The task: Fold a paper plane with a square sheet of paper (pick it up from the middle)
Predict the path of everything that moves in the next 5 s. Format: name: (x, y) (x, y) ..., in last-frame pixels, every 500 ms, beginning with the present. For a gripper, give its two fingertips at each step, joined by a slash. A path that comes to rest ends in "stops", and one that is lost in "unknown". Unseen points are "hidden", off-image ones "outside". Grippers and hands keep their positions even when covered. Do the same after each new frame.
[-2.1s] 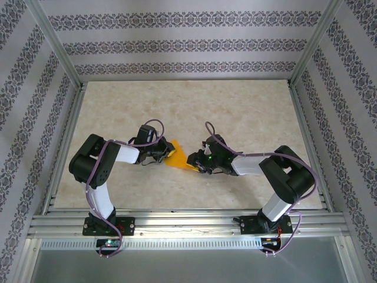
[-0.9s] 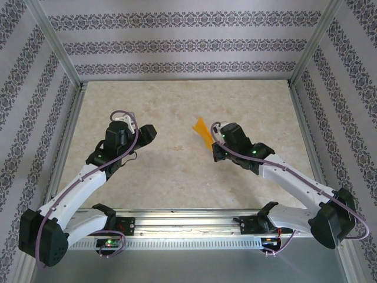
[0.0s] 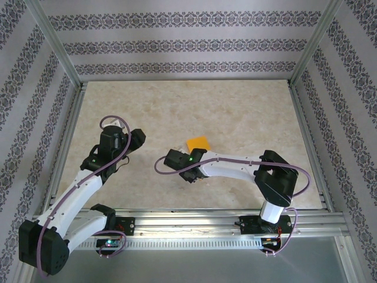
robot's left gripper: (134, 138)/(142, 133) (152, 144)/(155, 142) (173, 147)/(175, 145) (189, 148)/(189, 148) (189, 152)/(189, 152) stops
robot's right gripper: (193, 171)/(198, 167) (200, 163)/(201, 163) (195, 167)/(196, 167) (191, 169)/(191, 169) (195, 166)/(198, 168) (214, 160)/(218, 163) (209, 164)/(214, 168) (205, 158)/(208, 161) (206, 159)/(210, 162) (204, 163)/(208, 167) (204, 164)/(208, 168)

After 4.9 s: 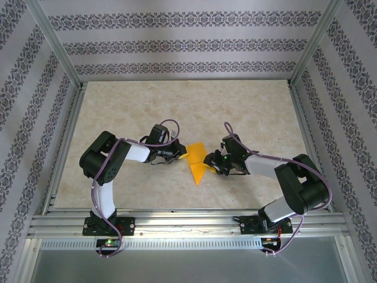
robot's left gripper: (187, 153)/(187, 153) (187, 153)/(187, 153) (187, 153)/(187, 153) (187, 153)/(187, 153) (187, 153)/(187, 153) (187, 153)/(187, 153) (186, 152)/(188, 150) (195, 161)/(201, 163) (194, 169)/(200, 174) (194, 166)/(199, 171) (194, 167)/(195, 168)
robot's right gripper: (204, 163)/(208, 167) (202, 166)/(205, 170) (204, 168)/(207, 172) (201, 168)/(204, 171) (201, 164)/(204, 168) (200, 152)/(202, 155) (200, 154)/(200, 154) (204, 152)/(204, 152) stops

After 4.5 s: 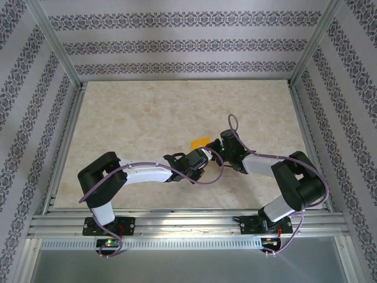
robot's left gripper: (194, 166)/(199, 171) (194, 167)/(195, 168) (194, 169)/(194, 169) (197, 168)/(197, 168) (202, 170)/(202, 170) (202, 170)/(202, 170) (200, 170)/(200, 170) (197, 168)/(197, 168) stops
robot's right gripper: (204, 150)/(204, 150) (203, 149)/(204, 150) (213, 141)/(218, 148) (223, 139)/(235, 148) (210, 153)/(215, 157) (205, 157)/(207, 158) (202, 156)/(203, 156) (199, 154)/(200, 155) (197, 153)/(198, 154) (196, 153)/(197, 154) (200, 149)/(201, 150)

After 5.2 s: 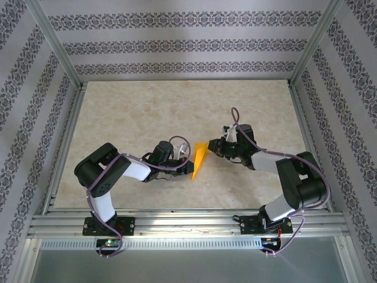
robot's left gripper: (196, 169)/(196, 169) (196, 173)/(196, 173) (197, 172)/(197, 172) (198, 172)/(198, 172) (198, 173)/(198, 173) (197, 173)/(199, 172) (196, 175)/(196, 175) (194, 178)/(196, 178) (195, 180)/(195, 180) (194, 182)/(195, 182) (192, 175)/(195, 175)
robot's right gripper: (206, 146)/(206, 147) (200, 158)/(200, 159) (199, 161)/(199, 161) stops

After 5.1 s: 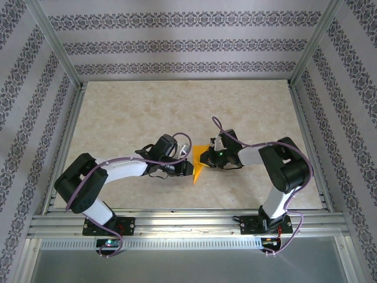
orange folded paper: (200, 159) (200, 159) (199, 160) (198, 162) (196, 165) (196, 166) (196, 166) (196, 166) (196, 169) stops
robot's left gripper: (193, 173)/(194, 173) (203, 170)/(203, 170) (201, 177)/(202, 177) (200, 183)/(200, 183) (196, 190)/(196, 190) (194, 194)/(195, 194) (202, 170)/(202, 170) (198, 172)/(198, 172) (198, 177)/(198, 177) stops
robot's right gripper: (199, 162)/(199, 162) (199, 162)/(199, 162) (199, 162)/(200, 162) (199, 162)/(200, 162) (199, 162)/(199, 162) (199, 162)/(199, 162) (199, 162)/(199, 162) (199, 161)/(200, 162) (203, 158)/(203, 158) (200, 167)/(200, 167) (208, 158)/(208, 158)

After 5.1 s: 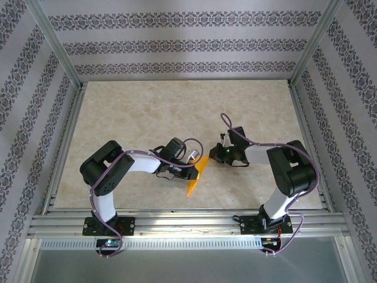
robot's left gripper: (198, 178)/(198, 178) (198, 178)/(198, 178) (198, 178)/(198, 178) (203, 178)/(203, 178) (195, 185)/(195, 185) (187, 193)/(187, 193) (186, 186)/(186, 186) (187, 172)/(190, 171) (187, 175)/(191, 174) stops
robot's right gripper: (209, 156)/(209, 156) (201, 157)/(201, 157) (203, 163)/(203, 163) (203, 163)/(203, 163) (203, 163)/(203, 163) (203, 163)/(203, 163) (202, 163)/(202, 163) (203, 155)/(205, 156) (207, 160)/(209, 161) stops

